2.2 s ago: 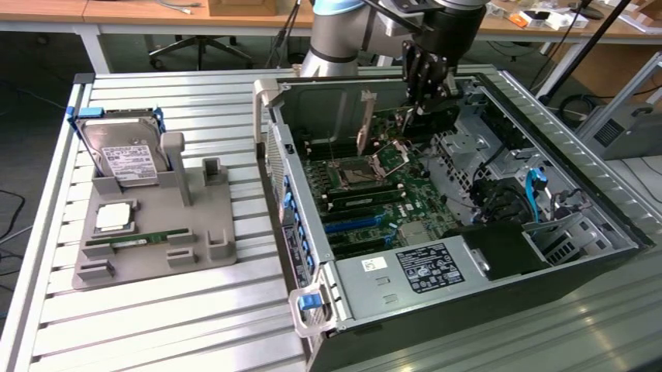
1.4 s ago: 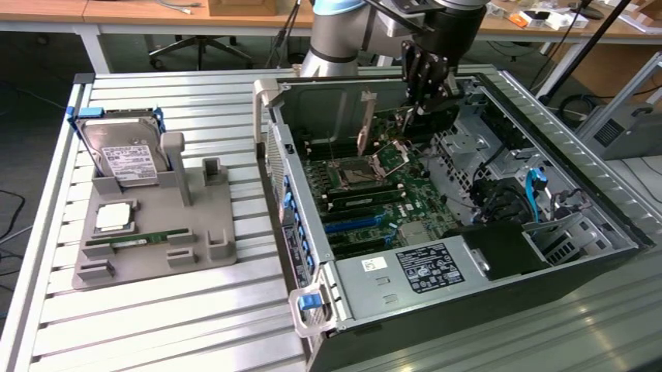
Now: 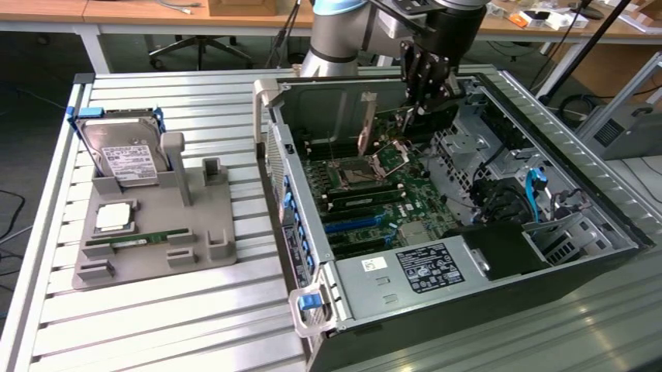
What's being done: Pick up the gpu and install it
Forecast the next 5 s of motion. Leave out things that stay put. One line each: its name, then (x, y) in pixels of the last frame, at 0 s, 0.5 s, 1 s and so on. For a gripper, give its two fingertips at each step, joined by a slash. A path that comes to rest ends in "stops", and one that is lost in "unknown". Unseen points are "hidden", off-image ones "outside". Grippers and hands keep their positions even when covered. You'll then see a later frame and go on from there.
gripper: (410, 112)/(415, 119) (410, 112)/(415, 119) (410, 112)/(415, 119) (410, 112)/(415, 119) (410, 112)/(416, 119) (410, 112)/(416, 119) (410, 113)/(415, 120) (410, 115)/(415, 122) (406, 116)/(410, 124) (399, 118)/(403, 125) (398, 118)/(403, 125)

